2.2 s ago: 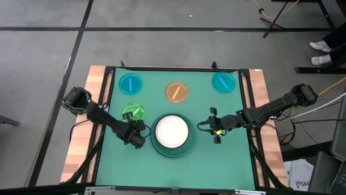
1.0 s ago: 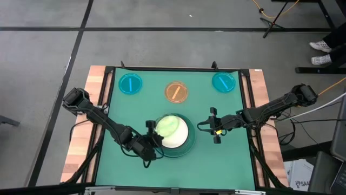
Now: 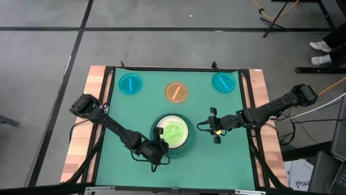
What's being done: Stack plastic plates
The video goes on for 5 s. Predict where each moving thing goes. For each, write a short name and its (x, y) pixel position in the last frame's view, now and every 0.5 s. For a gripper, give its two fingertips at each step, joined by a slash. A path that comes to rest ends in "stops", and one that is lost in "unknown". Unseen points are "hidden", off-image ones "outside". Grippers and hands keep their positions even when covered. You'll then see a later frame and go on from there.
robot's left gripper: (168, 144)/(168, 144) (168, 144)/(168, 144) (168, 143)/(167, 147) (162, 135)/(162, 139) (147, 118)/(148, 121) (137, 107)/(139, 110) (134, 98)/(135, 101) (133, 94)/(134, 97) (130, 91)/(131, 94) stops

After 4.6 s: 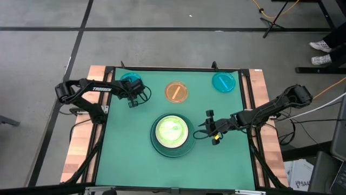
translucent blue plate: (130, 83) (130, 82) (137, 82) (152, 89) (166, 99) (174, 114) (172, 127) (171, 130) stops
robot's left gripper: (133, 91)/(133, 94) (132, 92)/(133, 92) (139, 92)/(139, 92) (153, 96)/(153, 97) (163, 109)/(163, 109) (169, 125)/(169, 126) (168, 138)/(168, 138) (167, 142)/(167, 142) (167, 142)/(167, 145) (168, 146)/(168, 149) (173, 157)/(173, 161)
robot's right gripper: (199, 131)/(199, 126) (199, 131)/(199, 126) (199, 131)/(198, 126) (199, 131)/(198, 126) (199, 131)/(198, 126) (200, 135)/(199, 130) (200, 134)/(200, 130) (200, 134)/(199, 130) (200, 134)/(199, 130) (200, 126)/(200, 122) (207, 114)/(208, 110)

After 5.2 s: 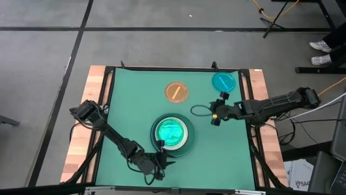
translucent blue plate: (223, 82) (223, 82) (223, 82) (223, 82) (223, 82) (223, 82) (218, 81) (209, 85) (197, 96) (186, 112) (181, 122)
robot's left gripper: (175, 158)/(175, 162) (174, 159)/(174, 163) (174, 160)/(174, 163) (174, 159)/(174, 163) (174, 159)/(174, 163) (174, 159)/(174, 163) (174, 159)/(174, 163) (174, 159)/(174, 163) (172, 156)/(172, 159) (166, 150)/(167, 153) (166, 149)/(167, 153)
robot's right gripper: (208, 108)/(210, 103) (212, 96)/(214, 92) (215, 92)/(217, 90) (215, 89)/(218, 87) (213, 87)/(216, 85) (213, 87)/(215, 85) (214, 86)/(214, 86) (205, 91)/(205, 91) (197, 105)/(197, 105) (191, 121)/(191, 121) (189, 136)/(189, 136)

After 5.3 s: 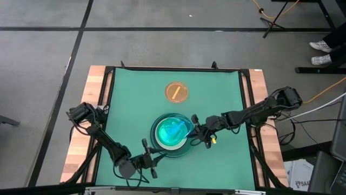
translucent blue plate: (178, 127) (173, 129) stops
robot's right gripper: (187, 137)/(187, 137) (181, 138)/(181, 138) (179, 141)/(179, 141) (179, 140)/(179, 140) (180, 142)/(178, 137) (190, 128)/(188, 123) (190, 109)/(189, 105) (187, 104)/(187, 99) (183, 104)/(182, 100) (181, 102)/(181, 98) (182, 101)/(181, 100)

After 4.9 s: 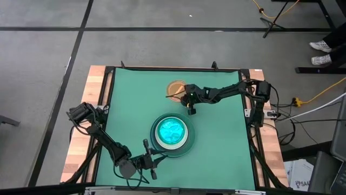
translucent orange plate: (178, 91) (179, 89) (177, 97) (175, 118) (172, 131) stops
robot's left gripper: (167, 151)/(168, 155) (167, 151)/(168, 155) (167, 151)/(168, 155) (167, 152)/(168, 155) (168, 153)/(169, 156) (168, 153)/(169, 157) (170, 151)/(171, 155) (179, 135)/(179, 139) (181, 124)/(181, 128) (170, 111)/(170, 115) (150, 104)/(151, 107)
robot's right gripper: (181, 101)/(181, 100) (183, 97)/(183, 97) (181, 107)/(181, 107) (180, 131)/(180, 131) (182, 140)/(182, 140) (179, 140)/(179, 140) (181, 141)/(179, 137) (198, 133)/(196, 127) (210, 120)/(210, 114) (215, 114)/(215, 109) (215, 112)/(215, 112)

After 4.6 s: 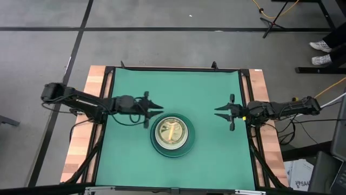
robot's left gripper: (165, 109)/(165, 112) (148, 104)/(148, 107) (141, 105)/(141, 108) (140, 105)/(141, 108) (137, 105)/(137, 108) stops
robot's right gripper: (215, 114)/(215, 110) (215, 112)/(215, 112) (215, 119)/(215, 119) (213, 121)/(213, 121) (215, 116)/(215, 116) (215, 109)/(215, 109) (218, 106)/(218, 106) stops

